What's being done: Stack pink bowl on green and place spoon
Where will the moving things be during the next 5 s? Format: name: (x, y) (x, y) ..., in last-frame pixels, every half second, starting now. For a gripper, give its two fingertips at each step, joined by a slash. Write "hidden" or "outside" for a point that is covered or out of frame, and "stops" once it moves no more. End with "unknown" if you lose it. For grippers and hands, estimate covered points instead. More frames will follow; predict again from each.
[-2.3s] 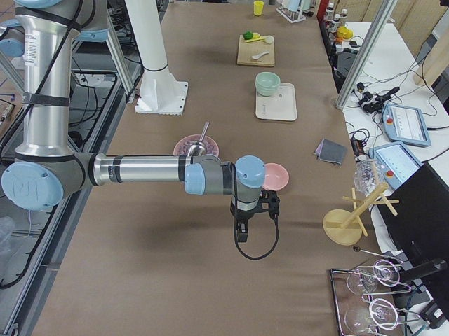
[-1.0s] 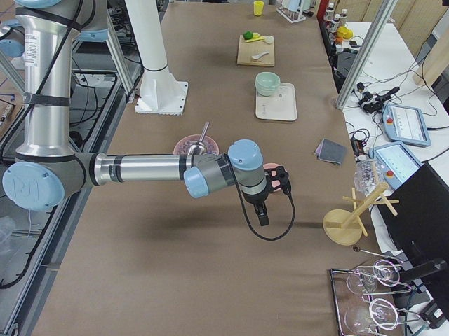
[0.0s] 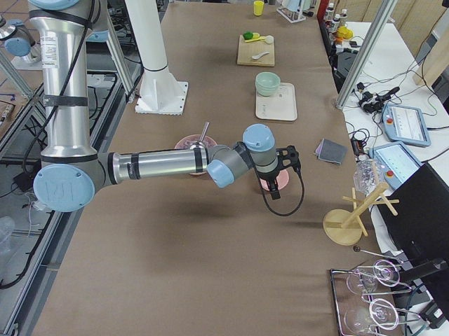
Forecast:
small pink bowl: (274, 177) (274, 177) (274, 177) (274, 177) (277, 165) (286, 135) (285, 108) (275, 85) (270, 75) stops
robot's left gripper: outside/(265, 4) (266, 12)/(267, 17) (266, 14)/(267, 18) (266, 13)/(267, 18) (266, 13)/(267, 18) (266, 13)/(267, 18) (266, 14)/(267, 19) stops
robot's right gripper: (271, 175)/(277, 195) (269, 180)/(271, 198) (276, 179)/(277, 194) (274, 185)/(275, 191) (276, 185)/(276, 186) (291, 154)/(292, 155) (289, 111)/(289, 112) (274, 85)/(274, 86) (269, 81)/(269, 81) stops

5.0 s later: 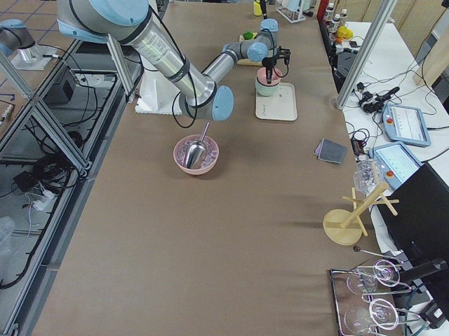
robot's left gripper: (264, 16)/(265, 21) (264, 16)/(265, 21) (264, 16)/(265, 21) (264, 17)/(265, 21) (259, 26)/(263, 30) (256, 41)/(263, 46) (260, 50)/(266, 55) (262, 54)/(265, 57) stops
robot's right gripper: (269, 84)/(269, 85) (267, 85)/(267, 85) (268, 86)/(268, 86) (271, 82)/(271, 88) (284, 97)/(285, 109) (301, 120)/(304, 134) (305, 149)/(311, 166) (303, 156)/(310, 174) (303, 157)/(310, 175) (303, 158)/(309, 176) (299, 163)/(305, 181)

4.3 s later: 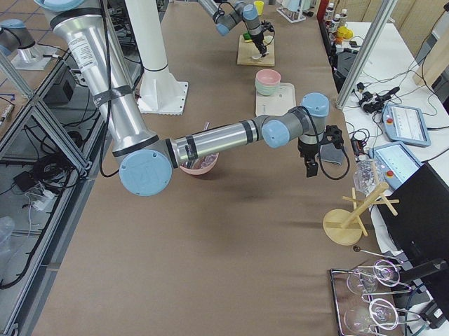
white spoon: (260, 55) (261, 55) (262, 55) (268, 63) (273, 70) (273, 72) (272, 75) stops
robot's left gripper: (261, 55)/(263, 58) (262, 56)/(263, 57) (267, 56)/(268, 57) (276, 60)/(278, 61) (275, 71)/(276, 71) (270, 76)/(271, 77) (268, 75)/(272, 78) (264, 56)/(269, 64) (267, 26)/(265, 36) outside/(259, 8) outside
robot's right gripper: (303, 157)/(309, 175) (302, 159)/(308, 177) (291, 175)/(295, 194) (276, 199)/(277, 220) (268, 205)/(268, 226) (268, 206)/(268, 227) (268, 206)/(267, 227) (267, 207)/(267, 228) (266, 207)/(266, 228) (263, 208)/(262, 230) (262, 210)/(262, 231)

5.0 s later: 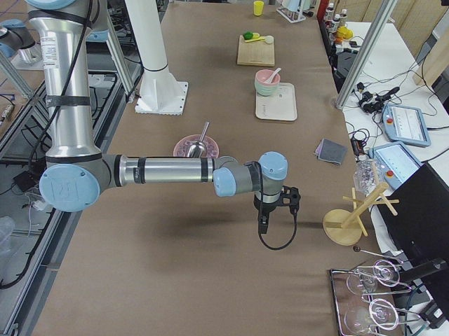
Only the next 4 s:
robot's right gripper: (262, 209)/(261, 231) (263, 211)/(262, 233) (255, 219)/(255, 242) (246, 223)/(244, 247) (246, 222)/(245, 245) (247, 218)/(246, 242) (244, 214)/(244, 237) (237, 224)/(236, 249) (230, 229)/(229, 253)

